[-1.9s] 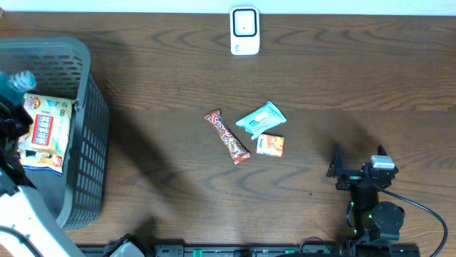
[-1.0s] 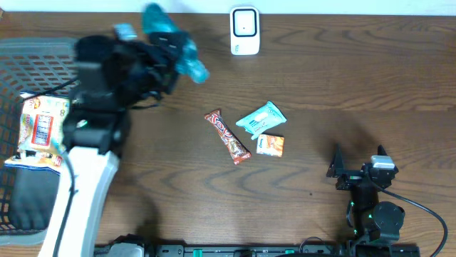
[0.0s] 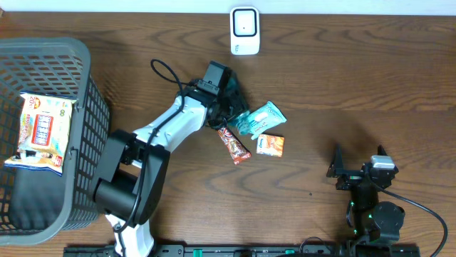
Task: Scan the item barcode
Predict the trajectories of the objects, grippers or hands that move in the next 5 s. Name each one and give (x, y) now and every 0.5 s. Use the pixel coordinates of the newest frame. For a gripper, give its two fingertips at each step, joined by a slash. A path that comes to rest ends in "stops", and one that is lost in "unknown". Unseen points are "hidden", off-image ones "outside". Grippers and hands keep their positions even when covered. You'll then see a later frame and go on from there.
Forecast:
teal mouthwash bottle: (236, 104) (239, 113) (237, 118) (233, 119) stops
pale yellow snack bag: (43, 133) (43, 133) (43, 133) (43, 133) (43, 133) (43, 133) (43, 133) (42, 133) (35, 126) (37, 95) (127, 85)
robot's left gripper: (229, 118)/(246, 107) (229, 127)/(249, 115) (228, 102)/(259, 91) (93, 83)/(136, 61) (7, 150)/(26, 106) (16, 164)/(22, 125) (24, 167)/(40, 134) (32, 169)/(50, 140) (45, 146)/(46, 144) outside (47, 38)/(48, 37)

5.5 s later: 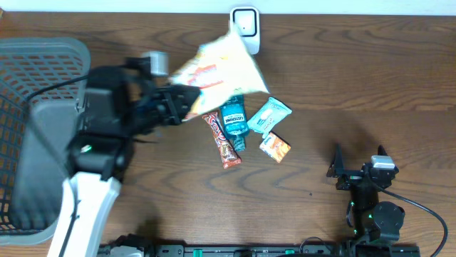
pale yellow snack bag: (217, 75) (248, 90) (279, 104) (310, 119) stops
robot's left gripper: (201, 91)/(202, 91) (274, 97)/(275, 97) (299, 125)/(300, 124) (289, 125)/(315, 110) (262, 64)/(298, 61) (147, 30)/(212, 44) (89, 46)/(155, 45) (47, 53)/(115, 46) outside/(20, 89) outside outside/(2, 178)
robot's right gripper: (338, 144)/(378, 146) (338, 144)/(378, 146) (338, 144)/(378, 146) (338, 144)/(378, 146) (338, 144)/(378, 146) (338, 144)/(378, 146) (338, 144)/(378, 146) (338, 144)/(378, 146) (338, 144)/(378, 146) (339, 144)/(379, 146) (322, 147)/(346, 146)

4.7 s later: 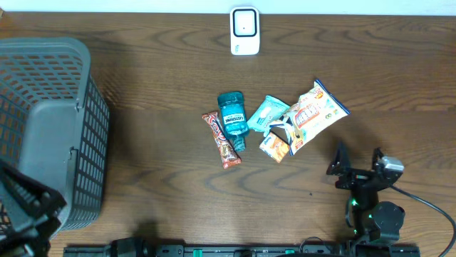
robot's left gripper: outside outside outside outside outside/(13, 245) (11, 185)/(70, 166) (100, 149)/(146, 154) (130, 146)/(168, 155) (139, 149)/(173, 155) (140, 147)/(174, 154) (131, 135)/(169, 146)
robot's right gripper: (340, 142)/(374, 148) (308, 157)/(328, 150) (292, 176)/(307, 161) (290, 181)/(300, 167) (289, 183)/(298, 171) (289, 184)/(298, 171) (288, 186)/(296, 172) (288, 186)/(296, 172) (289, 184)/(296, 174) (295, 170)/(299, 170) (291, 168)/(300, 179)

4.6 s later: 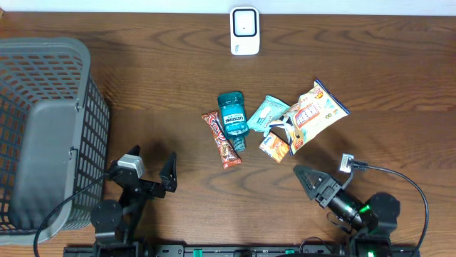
pale yellow snack bag: (311, 117) (311, 117) (311, 117) (311, 117) (311, 117) (311, 117) (311, 114) (309, 117) (302, 123) stops
small orange packet: (274, 147) (274, 147) (274, 147) (274, 147) (274, 147) (274, 147) (267, 143) (267, 146) (265, 156) (264, 168) (267, 179)
robot's left gripper: (139, 145)/(173, 153) (130, 135)/(168, 145) (139, 143)/(172, 148) (136, 136)/(170, 142) (140, 143)/(173, 148) (143, 151)/(174, 154) stops
robot's right gripper: (295, 167)/(301, 169) (288, 169)/(298, 180) (291, 169)/(300, 182) (298, 163)/(308, 178) (289, 161)/(300, 174) (283, 143)/(293, 157) (276, 143)/(279, 147) (277, 150)/(277, 150) (273, 158)/(273, 158) (272, 174)/(272, 174) (271, 177)/(271, 177)

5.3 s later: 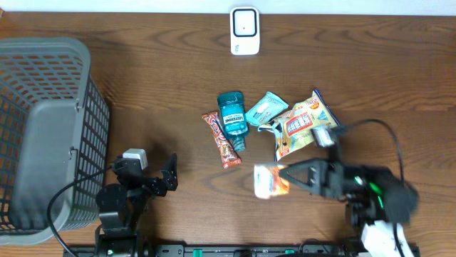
small orange packet: (271, 181) (280, 146) (285, 108) (273, 56) (258, 16) (244, 10) hidden (409, 57) hidden hidden hidden
robot's right gripper: (279, 174)/(279, 174) (284, 158)/(284, 158) (304, 108)/(304, 108) (284, 53)/(284, 53) (266, 14)/(266, 14) (255, 12)/(255, 12) (281, 21)/(281, 21) (415, 54)/(415, 54) outside outside (405, 14)/(445, 35)

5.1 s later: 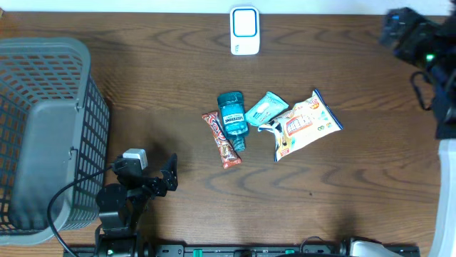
teal mouthwash bottle: (233, 119) (233, 119) (233, 119) (233, 119) (233, 119) (235, 120) (238, 123) (248, 124) (251, 124) (253, 124) (252, 128)
red candy bar: (222, 139) (222, 139) (222, 139) (222, 139) (222, 139) (223, 137) (226, 142) (230, 146) stops
robot's right gripper: (383, 11)/(424, 27) (310, 38)/(345, 40) (281, 77)/(317, 81) (233, 110)/(266, 107) (220, 127)/(252, 120) (225, 131)/(248, 128) (234, 136)/(252, 134) (240, 137)/(259, 134) (240, 128)/(260, 125) (242, 130)/(263, 127) (240, 139)/(260, 134)

